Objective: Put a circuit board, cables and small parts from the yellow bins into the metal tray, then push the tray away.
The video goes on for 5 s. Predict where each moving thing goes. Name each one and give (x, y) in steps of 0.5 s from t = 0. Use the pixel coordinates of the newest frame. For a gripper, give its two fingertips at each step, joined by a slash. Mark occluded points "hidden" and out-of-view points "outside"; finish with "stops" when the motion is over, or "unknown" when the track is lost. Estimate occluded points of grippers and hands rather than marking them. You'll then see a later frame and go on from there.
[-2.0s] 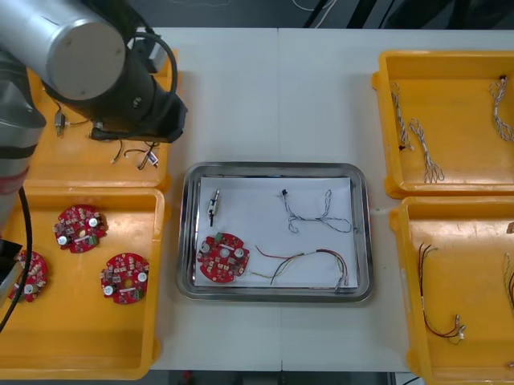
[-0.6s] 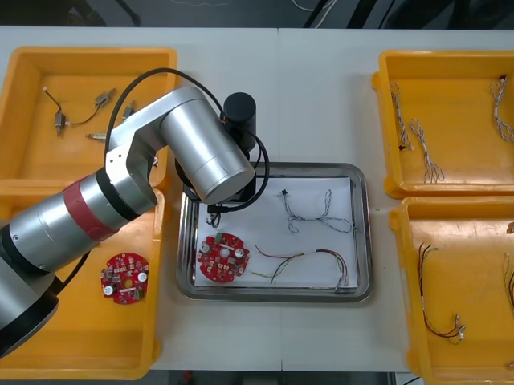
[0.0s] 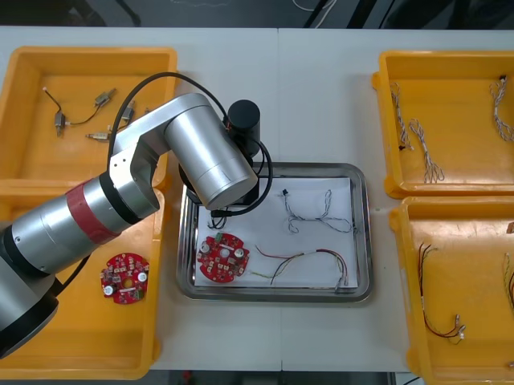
robot's left gripper: (243, 197)/(218, 197) (243, 196)/(217, 196) (200, 167)/(171, 171) (150, 139)/(119, 143) (93, 148)/(62, 154) (60, 174)/(29, 179) (48, 203)/(16, 208) (41, 211)/(8, 213) (37, 215)/(4, 218) (36, 209)/(4, 212) (38, 208)/(6, 211)
robot's right gripper: outside outside (458, 240)/(484, 226) (376, 252)/(390, 224) (304, 276)/(311, 245) (282, 297)/(284, 266) (284, 310)/(284, 280) (278, 313)/(277, 283) (271, 312)/(271, 283) stops

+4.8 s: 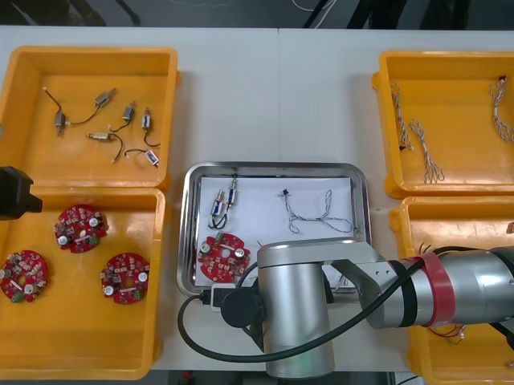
small solenoid with black lead: (229, 199) (229, 199) (229, 199) (227, 195) (225, 182) (231, 165) (236, 148) (236, 135) (234, 121) (235, 105) (236, 92)
metal tray lined with white paper: (275, 232) (275, 232) (275, 232) (272, 227) (273, 211) (277, 194) (281, 175) (281, 161) (281, 145) (281, 127) (281, 113)
robot's right gripper: (273, 311)/(274, 283) (273, 305)/(273, 289) (272, 301)/(272, 292) (271, 295)/(271, 287) (274, 277)/(274, 269) (278, 258)/(278, 250) (279, 239)/(279, 232) (279, 225)/(279, 217) (278, 205)/(278, 198) (278, 186)/(278, 179) (277, 169)/(277, 162)

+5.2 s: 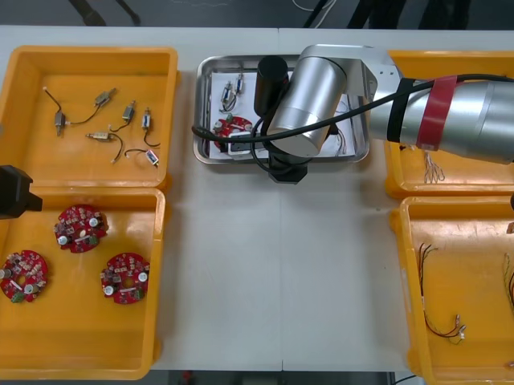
small solenoid with black lead: (237, 87) (240, 77) stops
metal tray lined with white paper: (281, 108) (280, 100) stops
robot's right gripper: (279, 166)/(279, 160) (277, 156)/(277, 149) (278, 153)/(278, 147) (275, 161)/(276, 140) (267, 164)/(267, 141) (283, 167)/(287, 141) (338, 155)/(353, 130) (481, 153)/(508, 138) outside outside outside

